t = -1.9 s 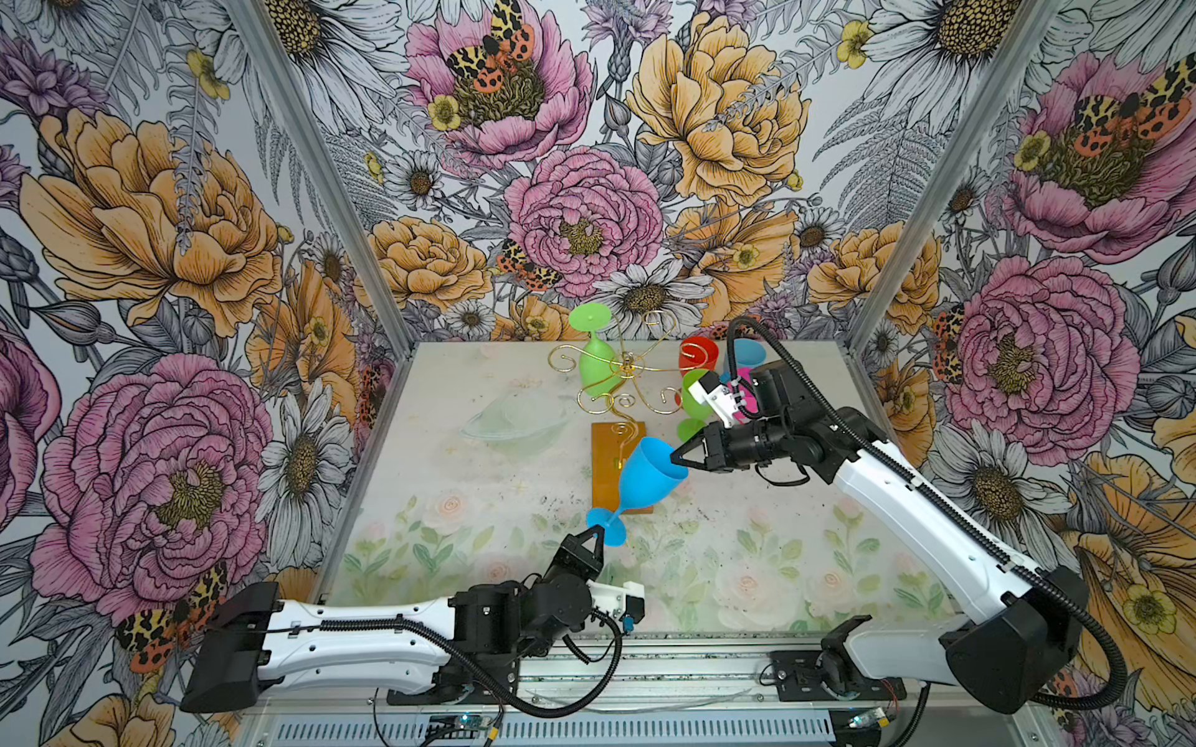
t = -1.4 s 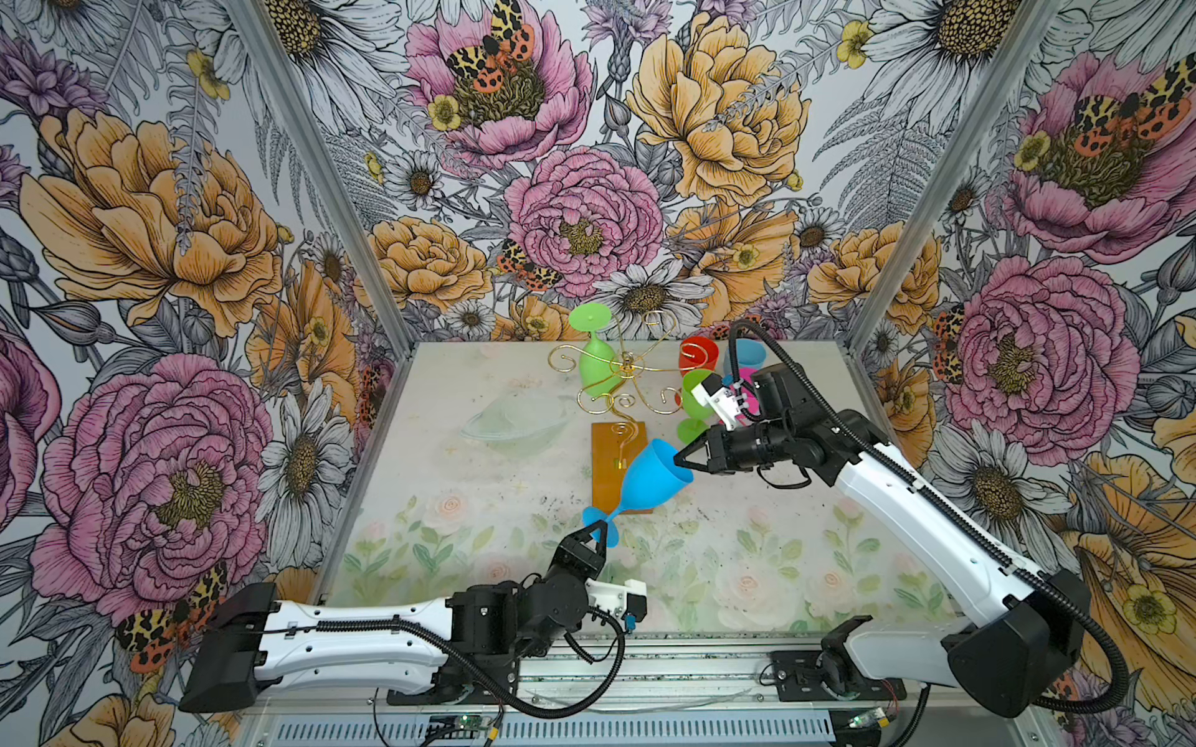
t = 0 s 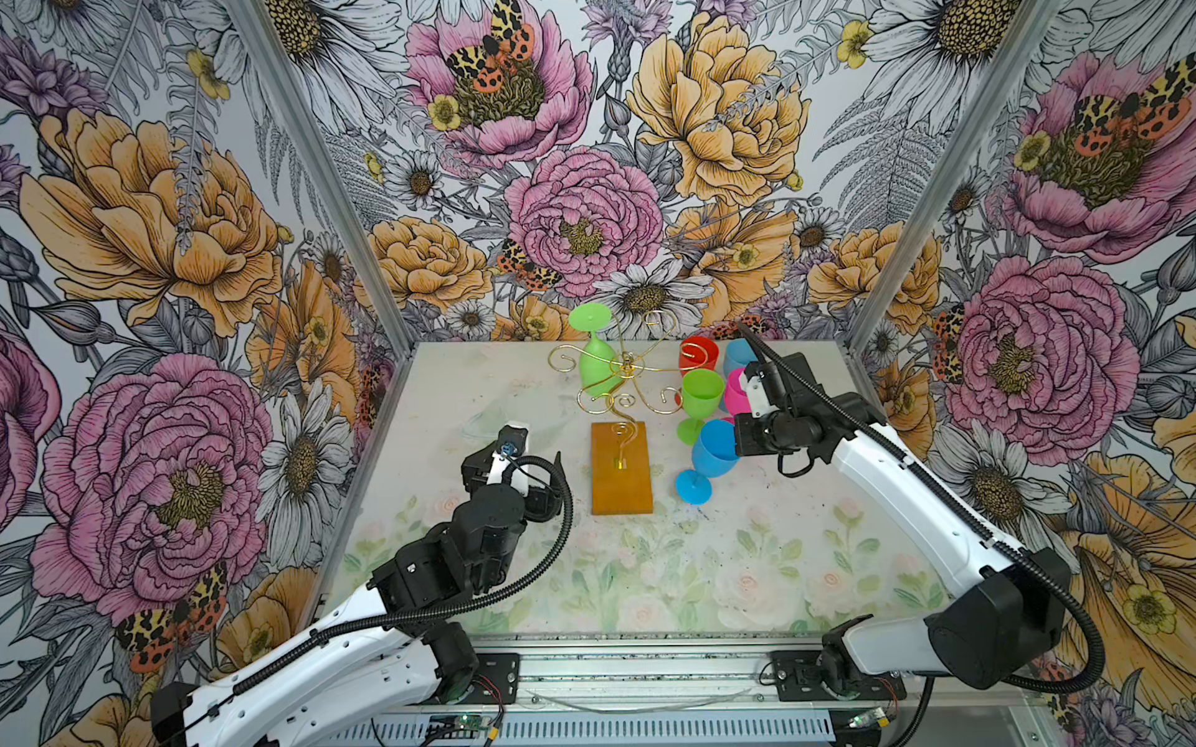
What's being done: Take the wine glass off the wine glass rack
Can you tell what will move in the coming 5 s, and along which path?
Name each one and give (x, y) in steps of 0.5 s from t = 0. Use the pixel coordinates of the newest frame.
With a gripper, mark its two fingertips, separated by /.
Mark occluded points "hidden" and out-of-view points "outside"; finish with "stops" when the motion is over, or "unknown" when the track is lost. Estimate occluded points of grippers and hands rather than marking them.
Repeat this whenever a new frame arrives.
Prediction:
robot's left gripper: (499, 444)/(558, 455) (480, 443)/(537, 445) (481, 445)/(536, 447) (482, 445)/(537, 447) (478, 443)/(532, 443) (473, 397)/(523, 391) (491, 333)/(521, 318) (552, 320)/(569, 307) (570, 324)/(581, 313) (579, 319)/(583, 315) (583, 315)/(583, 314)
robot's right gripper: (739, 438)/(740, 437) (744, 427)/(745, 427) (736, 422)/(737, 422) (730, 423)/(731, 423) (721, 424)/(733, 423) (712, 411)/(752, 409) (716, 419)/(756, 416) (721, 426)/(759, 421) stops

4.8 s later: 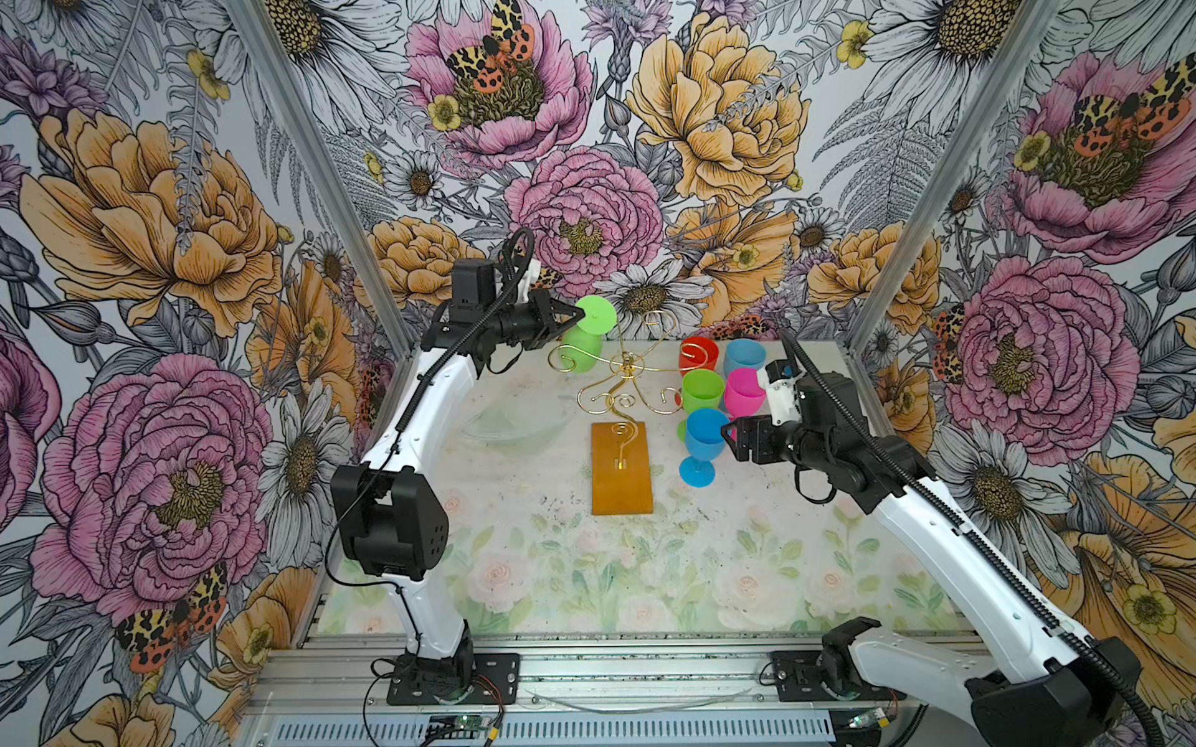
light green plastic wine glass: (585, 334) (589, 332) (594, 332) (600, 338) (598, 338) (575, 345) (533, 341) (500, 375) (550, 410) (608, 444) (667, 477)
robot's left gripper: (582, 314)/(583, 313) (585, 309)/(585, 308) (592, 308)/(592, 307) (596, 314)/(597, 313) (589, 316)/(589, 315) (565, 322)/(565, 321) (531, 321)/(532, 320) (502, 372)/(504, 372) (583, 458)/(584, 459) (650, 510)/(651, 512) (671, 537)/(672, 539)

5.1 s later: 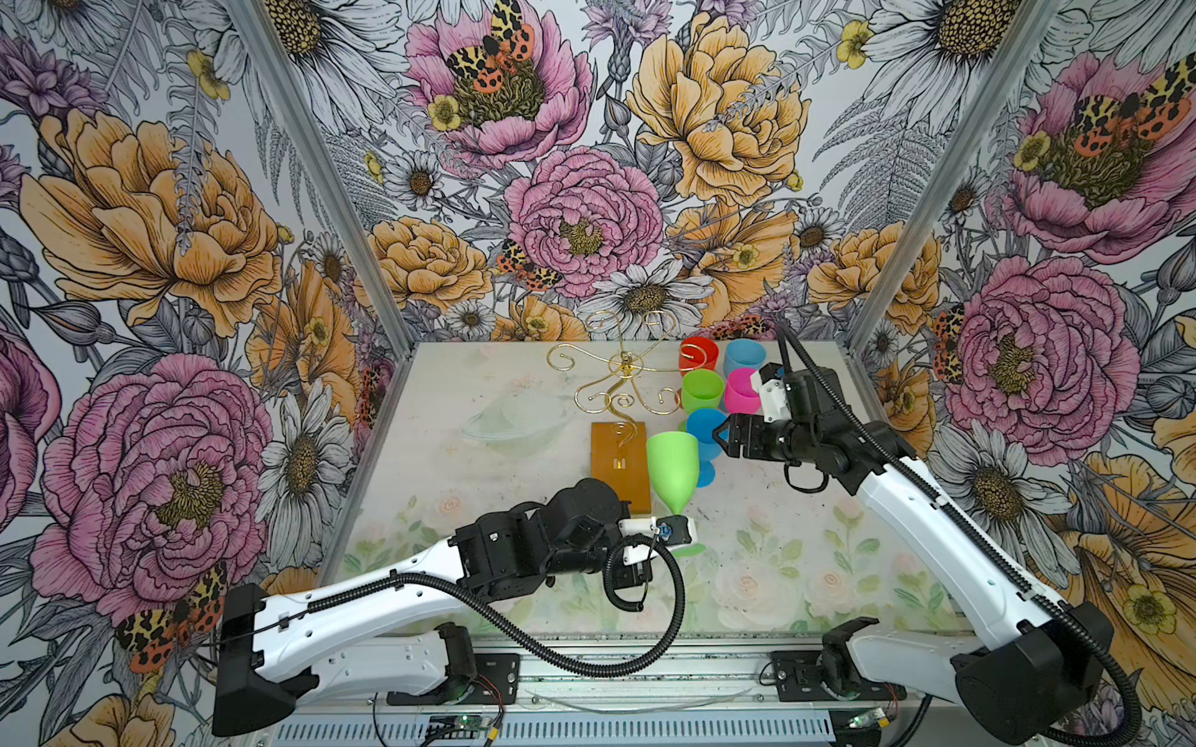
light green plastic wine glass: (675, 482) (664, 476) (665, 469) (673, 464) (678, 461) (683, 463) (685, 462) (686, 466) (705, 470) (729, 473) (743, 464)
robot's left gripper: (671, 540)/(671, 542) (658, 538)/(658, 540) (649, 531)/(649, 533) (647, 523)/(646, 524) (651, 515)/(650, 516) (653, 513)/(652, 514) (654, 510)/(650, 515) (648, 515)/(643, 538) (595, 469)/(629, 510) (540, 455)/(590, 485) (508, 446)/(562, 463)
robot's right gripper: (715, 434)/(751, 437) (715, 422)/(749, 425) (706, 415)/(731, 415) (698, 426)/(715, 425) (699, 433)/(712, 433) (706, 436)/(707, 436) (710, 435)/(711, 435) (712, 436)/(713, 436) (726, 450)/(726, 450) (751, 453)/(752, 452) (780, 441)/(781, 441)

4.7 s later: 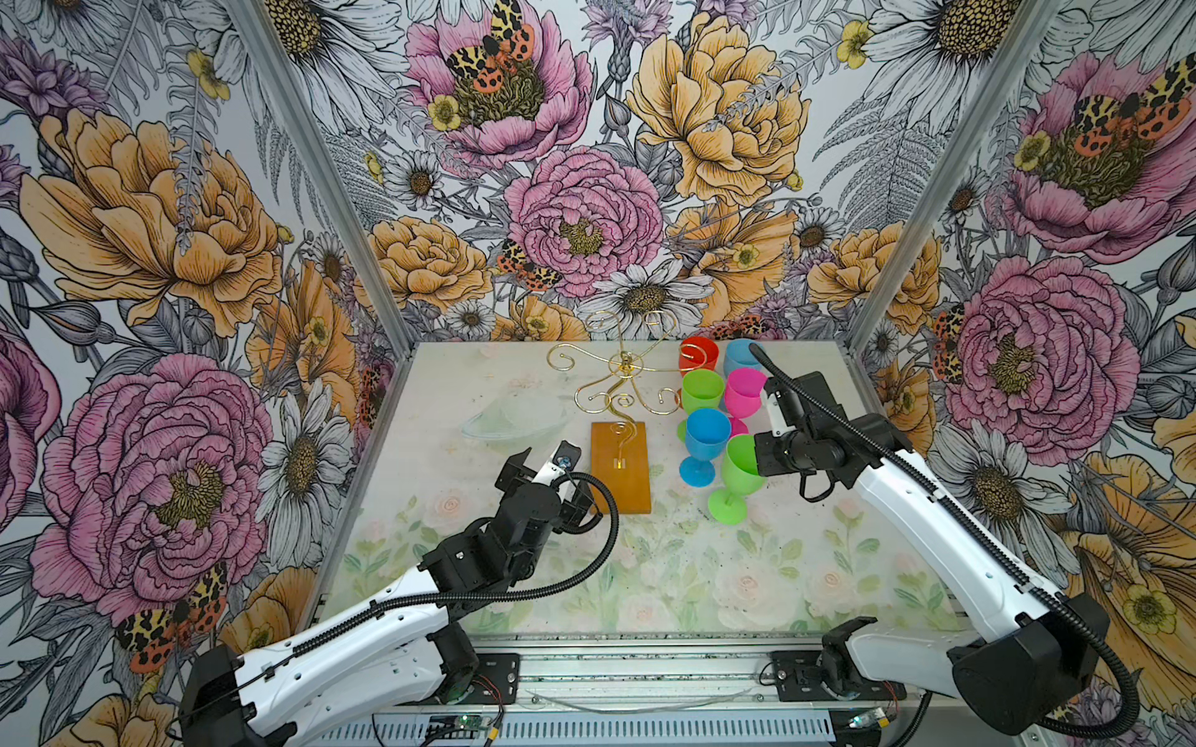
light green plastic wine glass: (738, 474) (747, 457) (746, 448) stops
robot's left gripper: (531, 451)/(582, 477) (493, 445)/(549, 458) (483, 451)/(540, 461) (484, 452)/(540, 462) (484, 453)/(541, 464) (486, 454)/(541, 465) (486, 454)/(541, 465) (467, 436)/(523, 438) (442, 438)/(493, 430) stops
robot's right gripper: (767, 452)/(768, 452) (780, 433)/(781, 433) (775, 424)/(776, 424) (771, 424)/(772, 424) (775, 427)/(777, 427) (775, 427)/(776, 427) (766, 427)/(782, 427) (777, 409)/(822, 413) (818, 421)/(870, 436) (807, 438)/(854, 453) (809, 422)/(856, 438)

